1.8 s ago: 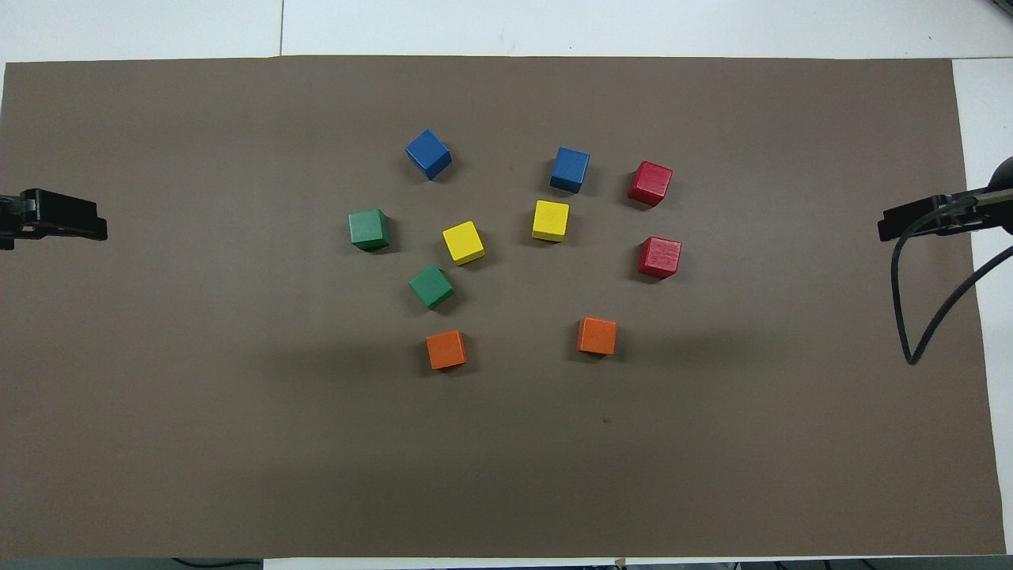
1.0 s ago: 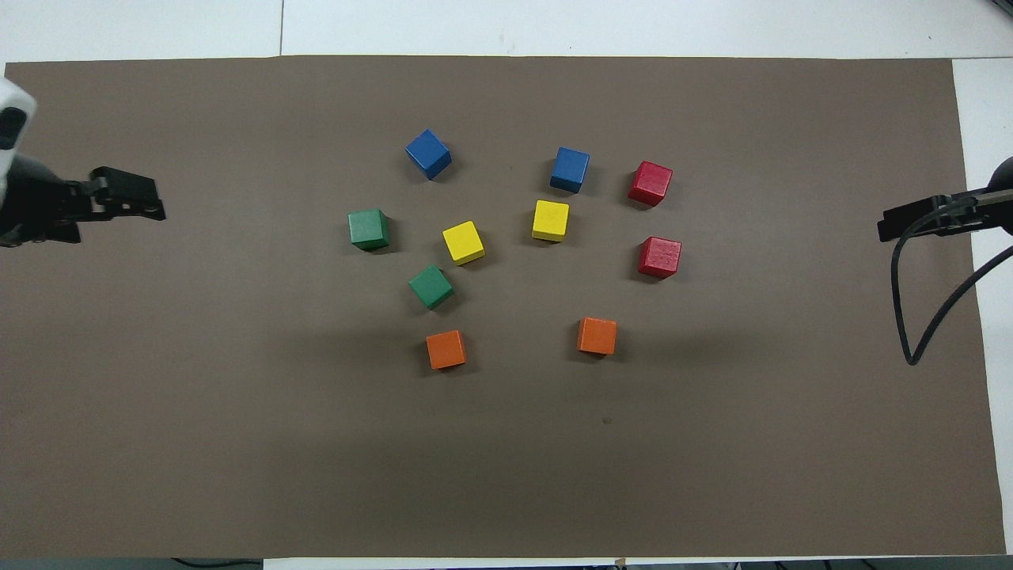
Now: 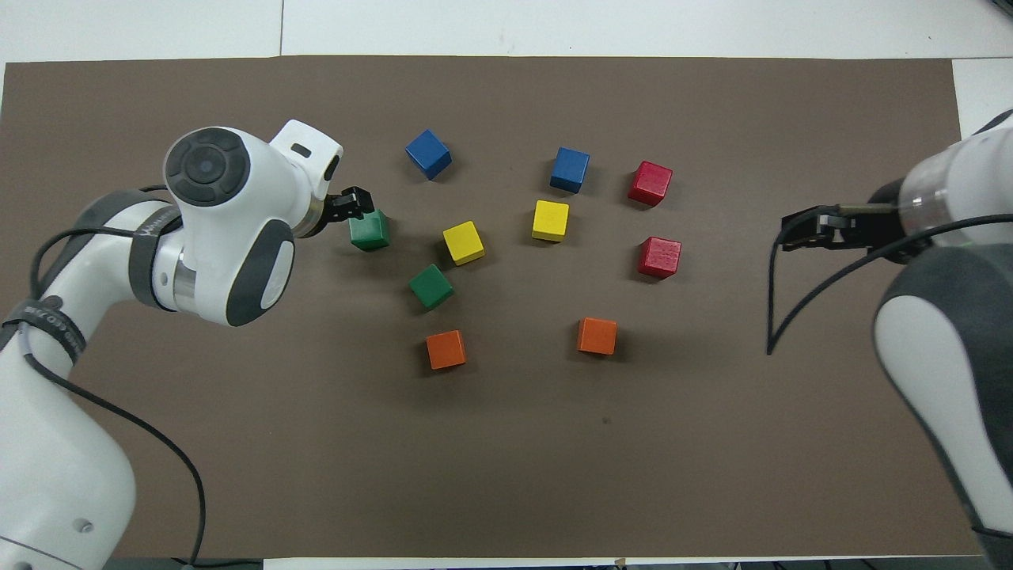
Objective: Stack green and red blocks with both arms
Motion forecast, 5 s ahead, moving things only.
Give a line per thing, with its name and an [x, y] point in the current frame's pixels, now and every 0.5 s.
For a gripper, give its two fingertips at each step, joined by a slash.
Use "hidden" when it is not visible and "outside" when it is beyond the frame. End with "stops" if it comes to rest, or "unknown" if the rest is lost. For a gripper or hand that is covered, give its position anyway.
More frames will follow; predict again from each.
green block: [369, 230] [369, 230] [370, 231] [316, 229] [229, 228] [205, 234] [212, 238] hidden hidden [212, 238] [212, 238]
red block: [658, 256] [658, 256] [658, 256] [658, 258] hidden hidden [826, 245] [813, 248] [812, 249] hidden hidden
robot's left gripper: [358, 211]/[301, 226] [379, 212]/[323, 224] [387, 212]/[335, 224] [359, 225]/[328, 233] [218, 217]/[184, 219] [225, 229]/[192, 229] [231, 225]/[178, 227] [322, 177]/[268, 208] [399, 225]/[354, 260] [420, 236]/[373, 270] [431, 248]/[384, 280]
robot's right gripper: [864, 249]/[786, 242] [748, 257]/[685, 236] [711, 249]/[656, 226] [688, 267]/[636, 247] [671, 270]/[641, 260] [721, 256]/[689, 250] [843, 259]/[810, 257] [822, 258]/[790, 257] [852, 247]/[794, 248] [799, 189]/[734, 180] [689, 174]/[634, 157]

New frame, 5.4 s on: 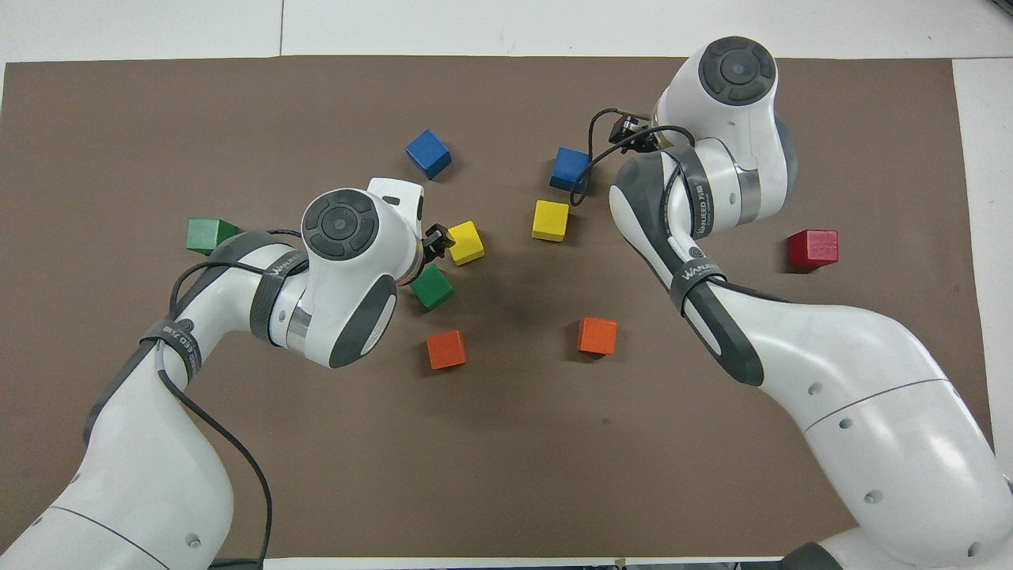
green block: [431, 287] [431, 287] [430, 290] [310, 272] [156, 249] [164, 242] [181, 234] [189, 233] stops
red block: hidden [649, 182] [641, 181] [725, 203] [834, 232] stops
robot's left gripper: [437, 250]/[391, 282] [439, 252]/[393, 284] [440, 272]/[413, 289] [368, 241]/[336, 256] [182, 237]/[144, 237] [185, 234]/[149, 231] [199, 224]/[165, 222] [208, 222]/[175, 220] [211, 226]/[179, 224] [213, 224]/[175, 222] [181, 223]/[117, 221]
robot's right gripper: [679, 167]/[627, 149] [675, 185]/[625, 168] [651, 186]/[622, 176] [714, 175]/[681, 171] [847, 214]/[811, 214] [839, 230]/[805, 227] [838, 231]/[805, 227] [858, 228]/[800, 221] [940, 206]/[862, 205] [970, 233]/[887, 237] [958, 243]/[875, 248]

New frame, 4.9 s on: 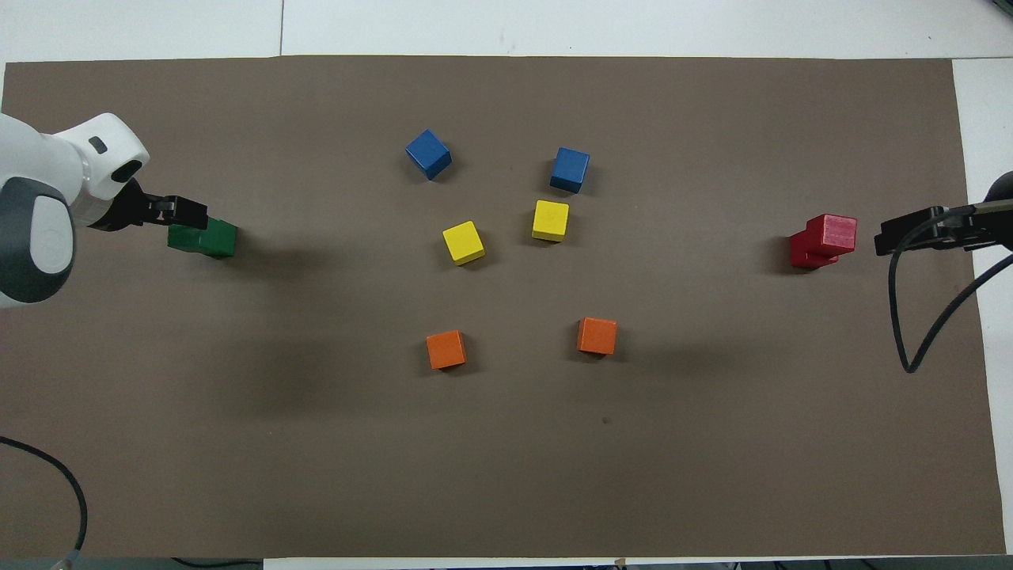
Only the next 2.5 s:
robot's left gripper: [202, 219]/[142, 216] [123, 247]/[46, 247] [132, 246]/[54, 251] [121, 251]/[37, 258] [99, 250]/[9, 257] [99, 234]/[10, 241]

